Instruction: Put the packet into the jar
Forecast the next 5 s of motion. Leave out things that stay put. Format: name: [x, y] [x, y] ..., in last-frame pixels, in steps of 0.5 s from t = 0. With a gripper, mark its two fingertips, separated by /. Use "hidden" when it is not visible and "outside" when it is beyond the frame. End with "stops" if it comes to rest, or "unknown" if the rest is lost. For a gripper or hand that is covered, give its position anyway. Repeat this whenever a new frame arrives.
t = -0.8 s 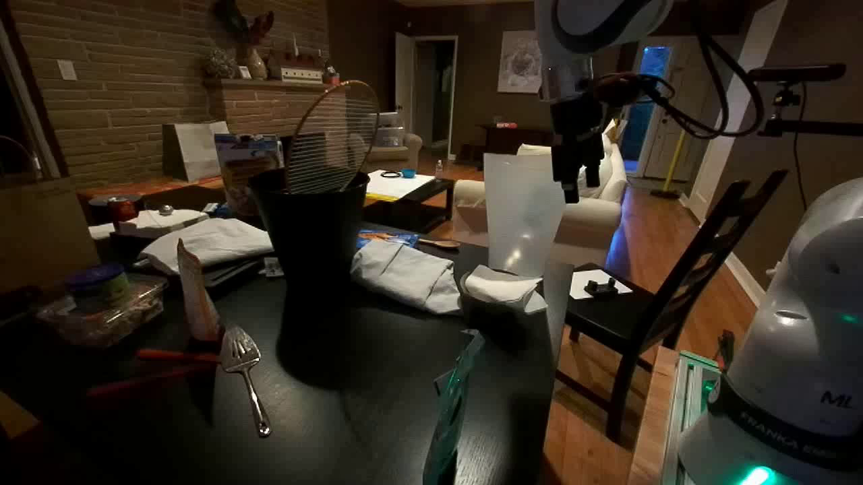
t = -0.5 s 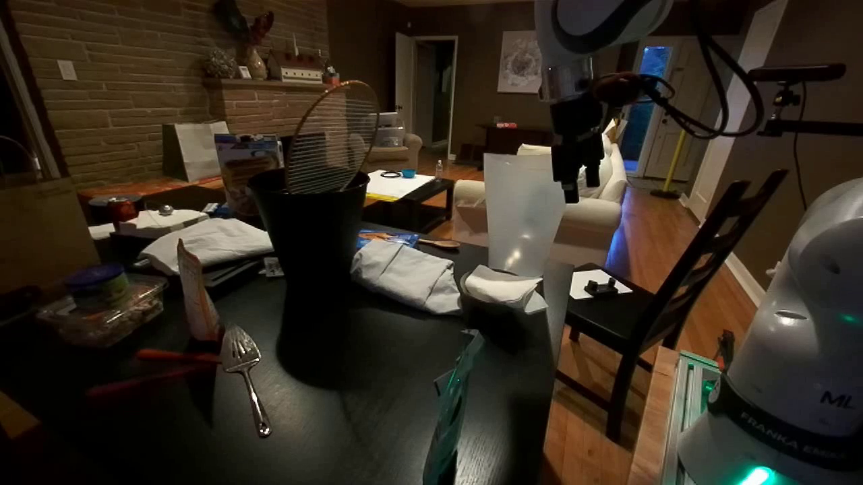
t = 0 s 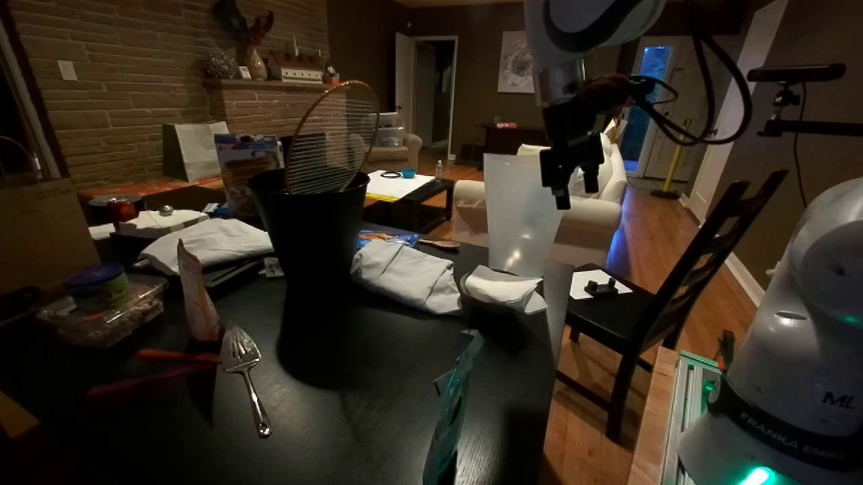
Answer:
teal packet: [452, 416] [452, 416] [452, 416] [452, 416] [452, 416] [452, 418] [452, 414] [448, 354] [454, 214] [469, 183] [506, 85]
gripper: [592, 191]/[565, 207] [589, 223]/[543, 245] [585, 232]/[532, 250] [532, 282]/[468, 282] [523, 324]/[458, 322] [497, 365]/[460, 365] [473, 373]/[470, 373] [463, 315]/[461, 315] [480, 195]/[479, 194] [487, 164]/[486, 163] [525, 72]/[525, 72]

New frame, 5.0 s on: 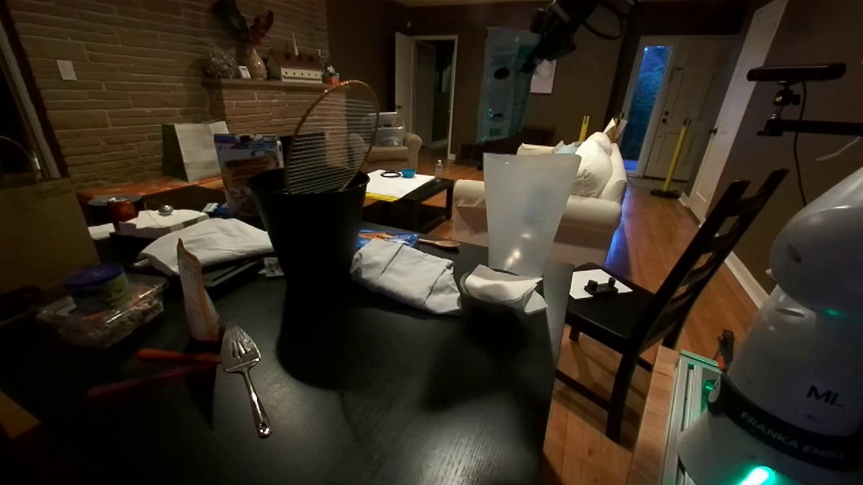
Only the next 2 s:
teal packet: [506, 85] [520, 82] [535, 78] [527, 118] [520, 234]
gripper: [525, 72]/[525, 72] [533, 62]/[533, 61] [558, 63]/[558, 62] [549, 93]/[549, 93] [549, 109]/[548, 98]

